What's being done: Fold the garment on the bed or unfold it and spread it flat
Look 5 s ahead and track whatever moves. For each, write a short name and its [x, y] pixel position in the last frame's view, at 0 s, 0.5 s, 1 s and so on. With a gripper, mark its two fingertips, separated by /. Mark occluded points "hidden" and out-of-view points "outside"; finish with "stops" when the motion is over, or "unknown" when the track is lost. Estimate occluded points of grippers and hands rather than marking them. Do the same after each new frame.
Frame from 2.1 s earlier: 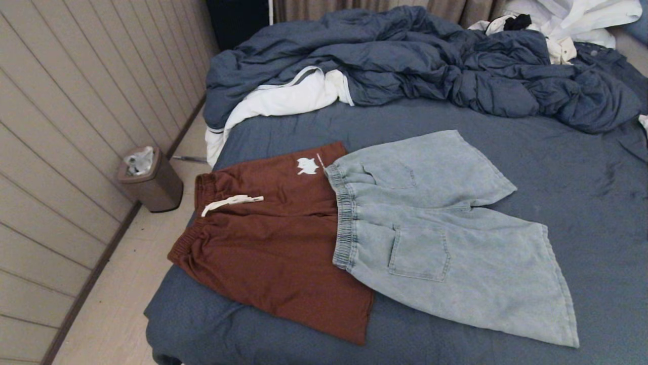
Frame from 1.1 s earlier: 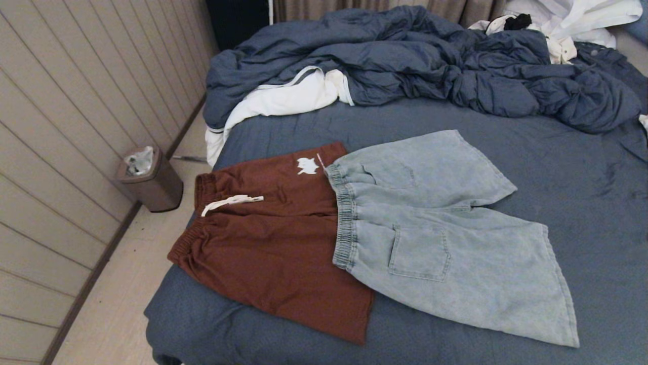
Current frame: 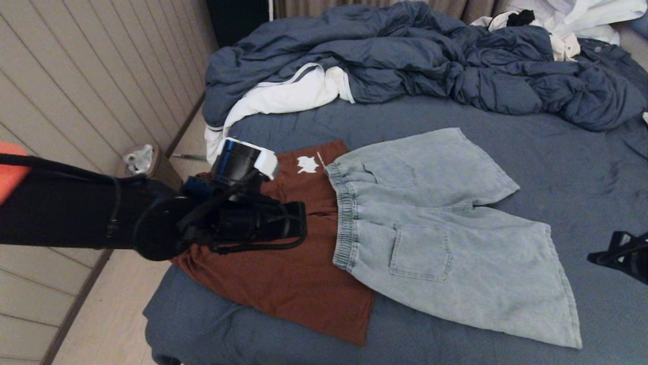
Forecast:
robot's left gripper: [306, 222]/[307, 221] [328, 236]/[350, 234] [327, 242]/[360, 239] [338, 250]/[376, 248] [354, 250]/[365, 250] [357, 248]/[360, 248] [359, 247]/[362, 247] [359, 246]/[362, 246] [360, 244]/[363, 244] [357, 247]/[360, 247] [344, 270]/[347, 270]
robot's right gripper: [591, 258]/[592, 259] [584, 265]/[585, 266] [580, 270]/[582, 270] [577, 269]/[579, 270] [574, 278]/[576, 278] [579, 306]/[588, 311] [558, 324]/[589, 339] [544, 324]/[583, 341] [543, 323]/[570, 334] [559, 323]/[561, 324] [580, 339]/[583, 340]

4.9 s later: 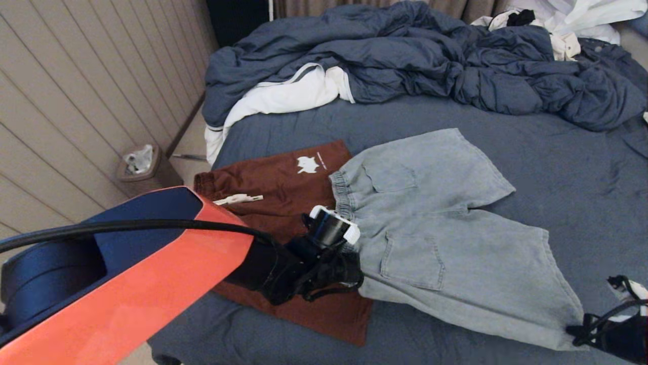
light blue denim shorts: [454, 241] [446, 262] [447, 266] [448, 269] [445, 243] [434, 213] [420, 207] [412, 203] [407, 199] [402, 199] [399, 199]
robot's left gripper: [346, 261]/[349, 261] [346, 295]/[350, 296] [344, 316]/[349, 317] [344, 324]/[348, 325] [331, 265]/[336, 265] [319, 237]/[323, 237] [319, 222]/[322, 221] [319, 210]/[322, 209] [305, 196]/[308, 195] [297, 202]/[308, 199] [294, 193]/[321, 185]
robot's right gripper: [571, 333]/[574, 334] [595, 354]/[598, 355] [610, 354]/[613, 355] [627, 332]/[629, 333] [620, 238]/[623, 239] [564, 182]/[567, 183] [525, 166]/[528, 167] [498, 155]/[501, 156] [479, 151]/[481, 151] [463, 157]/[480, 159] [458, 152]/[489, 157]

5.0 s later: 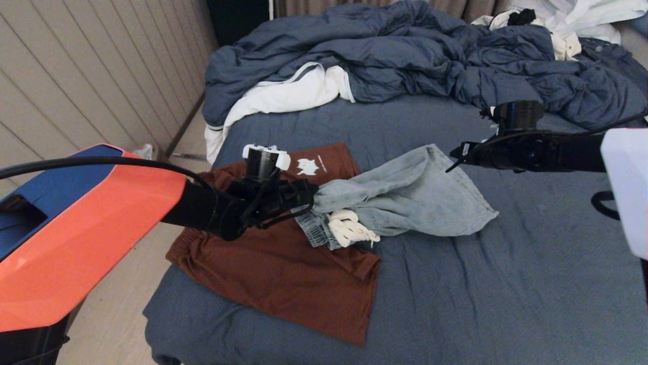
light blue denim shorts: [399, 199] [395, 198] [392, 196] [392, 196] [392, 196] [392, 196] [393, 196] [403, 198] [434, 201] [465, 204] [485, 203]
robot's left gripper: [294, 193]/[321, 185] [280, 172]/[313, 160] [284, 195]/[321, 183] [298, 216]/[339, 206] [299, 215]/[340, 205] [300, 215]/[341, 205] [301, 215]/[342, 205] [305, 212]/[335, 204] [303, 203]/[304, 203] [283, 213]/[284, 213] [278, 222]/[279, 222]
robot's right gripper: [458, 152]/[489, 157] [460, 155]/[497, 161] [461, 163]/[500, 170] [464, 175]/[503, 182] [463, 183]/[501, 190] [457, 192]/[492, 200] [461, 203]/[478, 206] [470, 202]/[473, 203] [489, 197]/[493, 198] [536, 198]/[540, 199] [582, 181]/[586, 182]

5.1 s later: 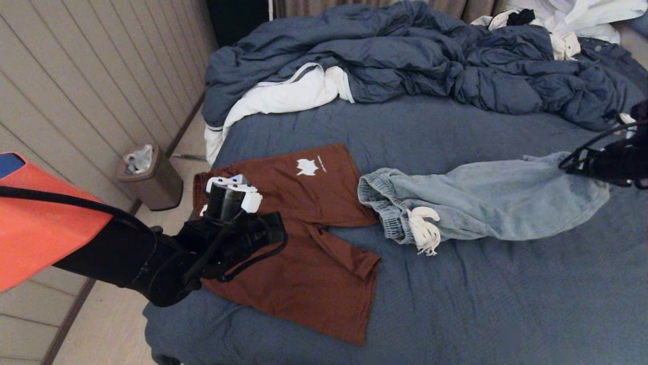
light blue denim shorts: [485, 202] [445, 198] [417, 206] [419, 208] [418, 209] stops
robot's left gripper: [278, 221]/[278, 221] [278, 226]/[279, 226] [291, 242]/[292, 242] [294, 248]/[294, 248] [293, 248]/[294, 248] [291, 248]/[292, 247] [295, 253]/[296, 253] [295, 255]/[296, 255] [295, 255]/[296, 255] [271, 240]/[272, 240] [198, 237]/[199, 237]
robot's right gripper: [567, 170]/[571, 171] [460, 149]/[464, 148] [408, 182]/[411, 181] [395, 201]/[414, 195] [389, 184]/[421, 179] [409, 176]/[428, 175] [409, 207]/[410, 207] [394, 234]/[395, 233] [405, 205]/[407, 205] [416, 213]/[417, 213] [405, 256]/[407, 255]

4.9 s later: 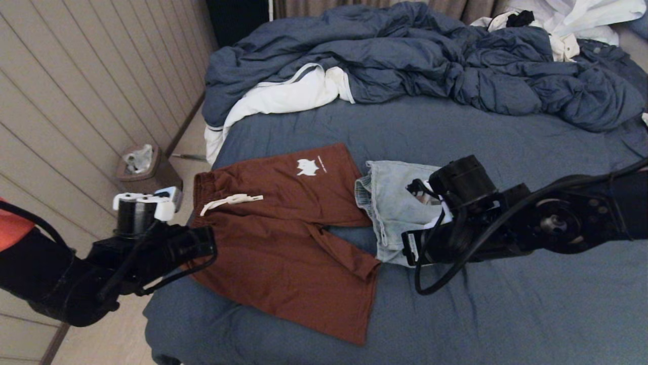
robot's left gripper: [215, 233]/[216, 233] [190, 251]/[191, 251] [165, 251]/[186, 247] [156, 256]/[188, 250] [170, 260]/[204, 254] [182, 251]/[199, 246] [186, 242]/[188, 241] [187, 245]/[189, 244] stops
robot's right gripper: [411, 250]/[413, 250] [393, 267]/[395, 266] [387, 268]/[389, 267] [382, 268]/[384, 268] [381, 265]/[382, 265] [381, 263]/[382, 263] [381, 268]/[382, 267] [374, 314]/[387, 307] [357, 337]/[388, 319] [340, 335]/[376, 315] [347, 328]/[368, 316]

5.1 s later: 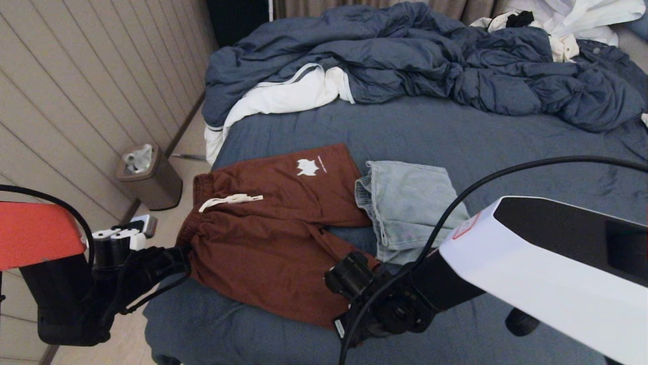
brown drawstring shorts: [285, 235] [283, 239] [281, 255] [281, 257] [276, 220] [275, 219] [277, 230] [279, 243] [286, 256] [282, 240] [275, 220]
robot's left gripper: [188, 247]/[190, 247] [185, 255]/[187, 255] [171, 300]/[173, 300] [172, 296]/[174, 296] [149, 223]/[151, 222] [132, 211]/[134, 210] [145, 249]/[147, 249] [145, 277]/[147, 276] [143, 296]/[146, 297] [139, 259]/[141, 258] [143, 225]/[145, 224]
robot's right gripper: [348, 327]/[367, 316] [362, 325]/[364, 324] [384, 338]/[386, 337] [393, 337]/[394, 336] [364, 236]/[366, 235] [362, 213]/[364, 212] [396, 237]/[398, 237] [425, 280]/[427, 279] [453, 311]/[455, 309] [434, 262]/[436, 261] [374, 179]/[376, 179]

